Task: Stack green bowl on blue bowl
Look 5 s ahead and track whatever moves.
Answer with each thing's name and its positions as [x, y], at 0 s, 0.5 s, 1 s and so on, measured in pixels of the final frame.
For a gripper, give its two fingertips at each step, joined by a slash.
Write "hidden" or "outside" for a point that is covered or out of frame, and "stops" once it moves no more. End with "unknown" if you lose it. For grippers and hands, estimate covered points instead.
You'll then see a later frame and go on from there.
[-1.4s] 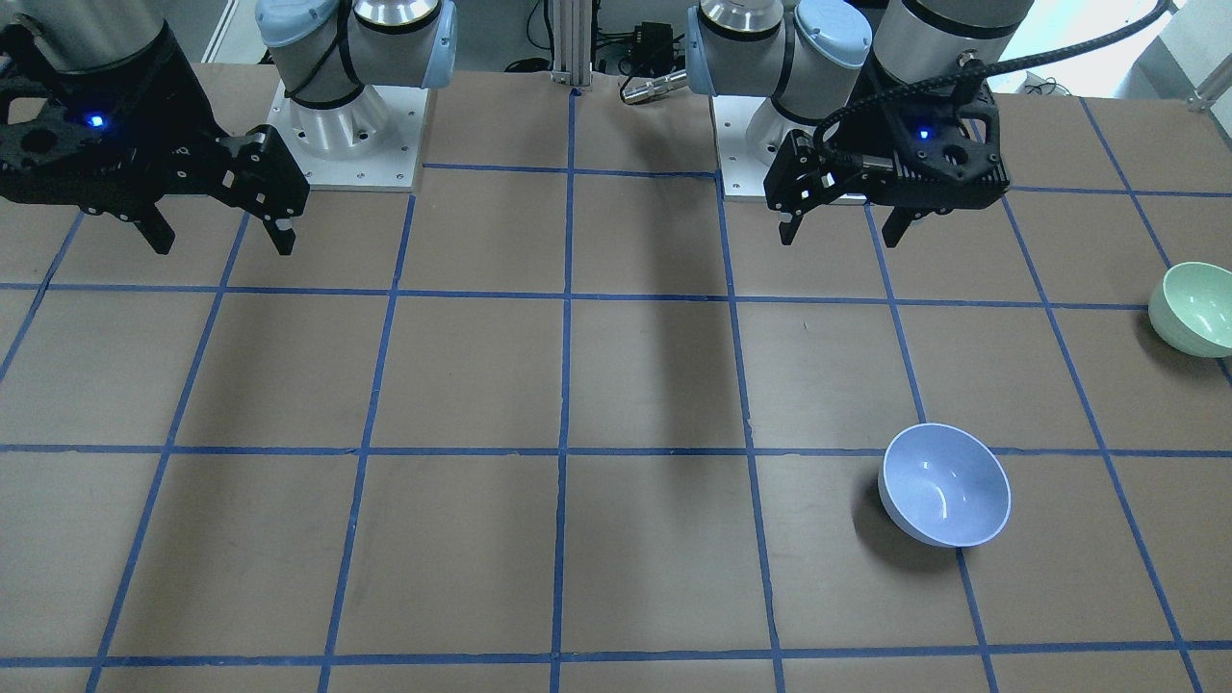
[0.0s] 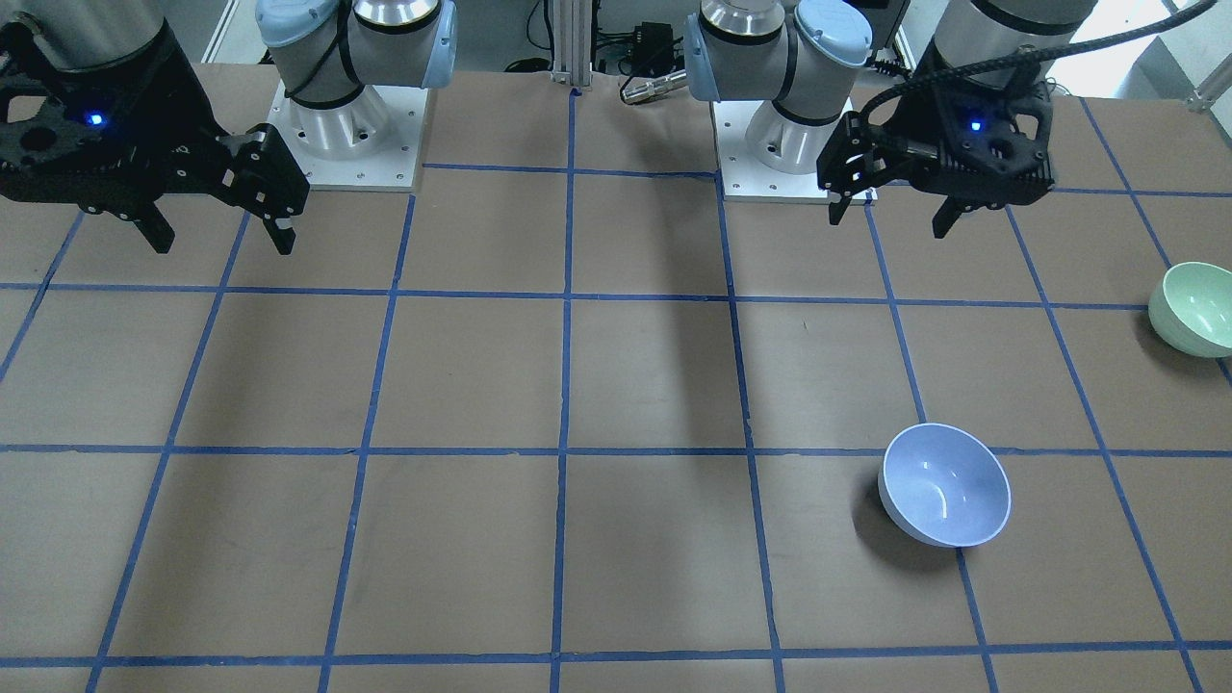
robot's left gripper: [929, 233]/[834, 220] [1046, 228]/[955, 201] [1185, 229]/[1108, 184] outside/[1202, 188] outside/[1220, 208] [1230, 278]/[1203, 228] [1211, 298]/[1188, 250] [1190, 307]/[1169, 261] [1184, 308]/[1168, 271] [1178, 297]/[1174, 288] [1182, 294]/[1179, 286]

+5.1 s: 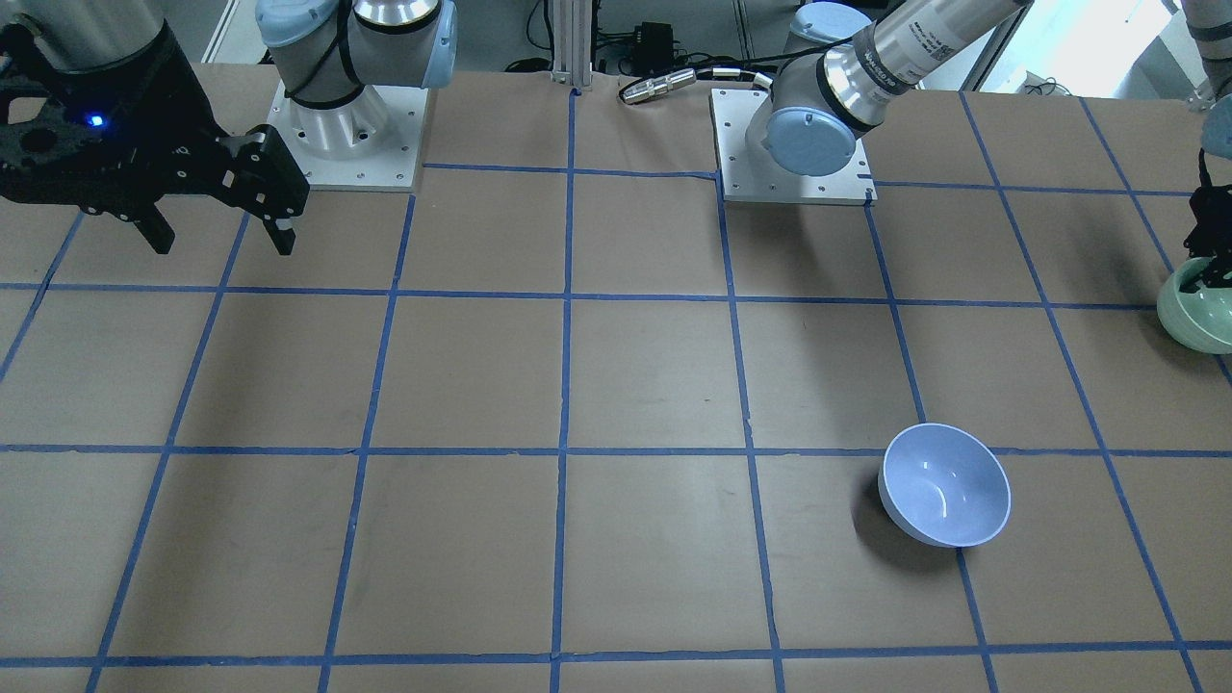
green bowl: [1207, 306] [1217, 348] [1227, 389] [1178, 432] [1061, 477] [984, 477] [966, 475] [955, 478] stops
robot's left gripper: [1185, 293]/[1182, 286] outside outside [1154, 400]/[1152, 396] [1024, 433]/[1023, 428] [959, 434]/[958, 430] [943, 432]/[941, 427] [975, 453]/[955, 404] [1026, 394]/[974, 326] [987, 319]/[901, 264] [924, 276]/[824, 257]

